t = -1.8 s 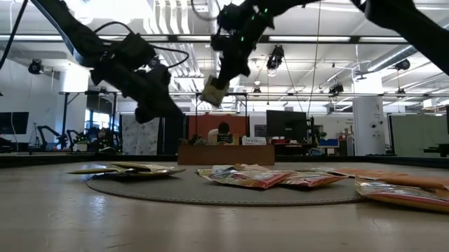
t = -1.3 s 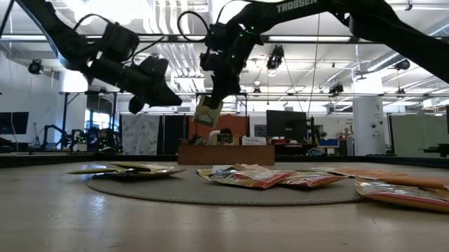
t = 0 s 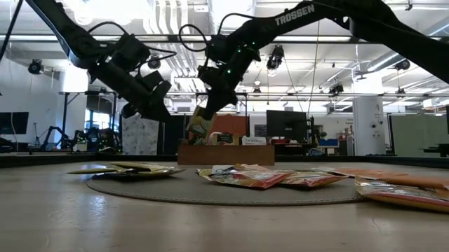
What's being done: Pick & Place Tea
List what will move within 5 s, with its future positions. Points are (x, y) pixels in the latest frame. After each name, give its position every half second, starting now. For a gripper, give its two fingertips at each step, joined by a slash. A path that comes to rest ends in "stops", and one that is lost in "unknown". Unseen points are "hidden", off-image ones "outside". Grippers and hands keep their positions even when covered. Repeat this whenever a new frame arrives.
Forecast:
green tea packet: (201, 122) (203, 132) (206, 137) (208, 142) (213, 145) (217, 145) (214, 147) stops
wooden tea box: (226, 155) (226, 155) (231, 155) (236, 155) (241, 155) stops
robot's left gripper: (170, 122)/(171, 121) (173, 131)/(174, 130) (179, 142)/(180, 141) (187, 139)/(188, 139) (187, 140)/(188, 139) (198, 123)/(199, 122) (199, 124)/(200, 123) (197, 127)/(198, 126) (197, 128)/(198, 127) (194, 109)/(195, 108) (177, 79)/(178, 78)
robot's right gripper: (204, 117)/(204, 117) (206, 130)/(206, 130) (205, 131)/(205, 131) (211, 140)/(211, 140) (217, 135)/(217, 135) (218, 131)/(218, 131) (216, 140)/(216, 140) (214, 139)/(214, 139) (209, 127)/(211, 125) (213, 100)/(215, 101) (206, 46)/(208, 47)

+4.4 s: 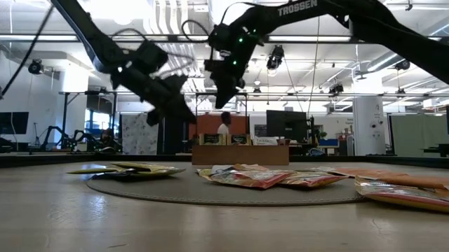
robot's left gripper: (194, 118)/(195, 117) (180, 79)/(181, 77) (161, 82)/(162, 80) (152, 81)/(152, 79) (145, 86)/(146, 83) (137, 88)/(139, 85) (136, 87)/(137, 84) (116, 104)/(116, 101) (108, 113)/(108, 110) stops
robot's right gripper: (216, 107)/(218, 107) (207, 50)/(209, 52) (208, 47)/(209, 49) (248, 54)/(249, 56) (283, 69)/(284, 71) (289, 71)/(290, 74) (271, 51)/(272, 54) (223, 57)/(225, 60) (261, 99)/(264, 102) (266, 89)/(269, 92) (257, 83)/(261, 86)

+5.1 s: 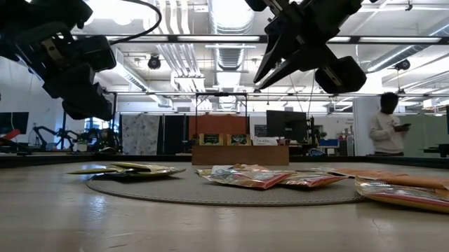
white and orange Tazo tea packet: (237, 169) (237, 169) (237, 169) (237, 169) (238, 169) (243, 172) (244, 168) (242, 160) hidden hidden hidden
yellow-green tea packet: (142, 167) (142, 167) (142, 167) (142, 167) (143, 168) (152, 168) (160, 168) stops
red and orange foil tea packet: (248, 178) (248, 178) (248, 178) (248, 178) (251, 178) (251, 181) (243, 182) (230, 182) (225, 183) (222, 184) (220, 185)
red and orange foil tea packet: (309, 179) (309, 179) (309, 179) (309, 179) (310, 179) (313, 180) (309, 178) (298, 174) (297, 177) (299, 182) (300, 185)
robot's left gripper: (108, 115)/(107, 113) (135, 93)/(134, 91) (191, 111)/(193, 108) (203, 142)/(205, 138) (216, 162)/(218, 159) (237, 171)/(239, 168) (233, 175)/(236, 172) (238, 156)/(240, 154) (207, 72)/(209, 70) (189, 11)/(190, 9) outside
robot's right gripper: (258, 83)/(261, 87) (280, 102)/(283, 105) (293, 112)/(292, 117) (262, 129)/(261, 136) (265, 157)/(264, 163) (264, 168)/(263, 175) (247, 157)/(247, 159) (253, 155)/(253, 155) (235, 100)/(235, 100) (250, 0)/(250, 0) outside

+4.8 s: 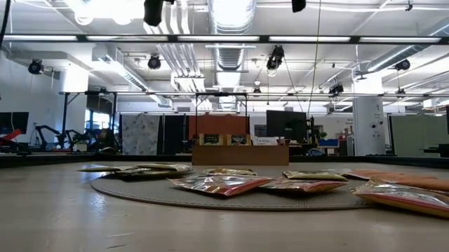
white and orange Tazo tea packet: hidden hidden hidden hidden (228, 20) (238, 20) (257, 21) (259, 29) (261, 46) (264, 63) (264, 90)
robot's left gripper: outside outside outside outside (225, 22)/(226, 21) (239, 30)/(240, 29) (256, 33)/(256, 32) (255, 35)/(255, 35) (252, 37)/(253, 37) (224, 54)/(231, 53) (171, 51)/(176, 44)
robot's right gripper: outside outside outside outside (262, 3)/(262, 3) (268, 5)/(265, 10) (266, 16)/(261, 21) (264, 11)/(262, 13) (259, 24)/(259, 24) (263, 47)/(263, 47) (264, 91)/(264, 91)

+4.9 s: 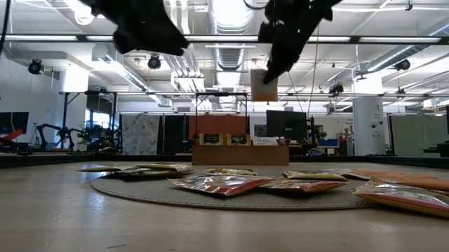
white and orange Tazo tea packet: (264, 85) (266, 110) (267, 127) (267, 136) (268, 141) (270, 144) (271, 146) stops
robot's left gripper: (181, 52)/(186, 45) (157, 45)/(160, 37) (168, 46)/(174, 38) (175, 52)/(181, 45) (174, 55)/(181, 48) (173, 56)/(180, 49) (173, 56)/(180, 50) (174, 57)/(181, 51) (184, 66)/(190, 58) (178, 86)/(183, 77) (133, 127)/(137, 118)
robot's right gripper: (264, 84)/(264, 84) (262, 114)/(262, 114) (269, 124)/(269, 124) (266, 136)/(266, 136) (267, 140)/(267, 140) (270, 141)/(270, 140) (271, 137)/(270, 136) (267, 98)/(267, 97) (287, 90)/(288, 93) (324, 67)/(326, 70) (242, 96)/(247, 102)

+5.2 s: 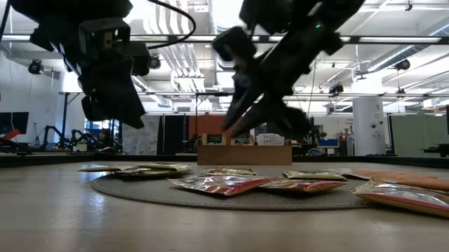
yellow-green tea packet: (163, 167) (165, 166) (165, 166) (166, 164) (172, 155) (192, 120) (212, 85) (228, 57) stops
red and orange foil tea packet: (220, 185) (225, 185) (228, 185) stops
robot's left gripper: (141, 126)/(143, 115) (140, 173)/(143, 166) (142, 176)/(145, 170) (144, 176)/(147, 170) (147, 174)/(151, 168) (171, 105)/(178, 94) (196, 51)/(199, 38) (207, 55)/(208, 42) (215, 58)/(216, 46) (226, 57)/(226, 54) (218, 73)/(218, 72)
robot's right gripper: (224, 130)/(229, 136) (180, 148)/(186, 153) (191, 145)/(197, 150) (182, 156)/(193, 165) (182, 155)/(187, 159) (223, 121)/(223, 121) (233, 57)/(233, 57) (236, 55)/(236, 55) (236, 54)/(236, 54) (235, 54)/(235, 54) (238, 45)/(238, 45)

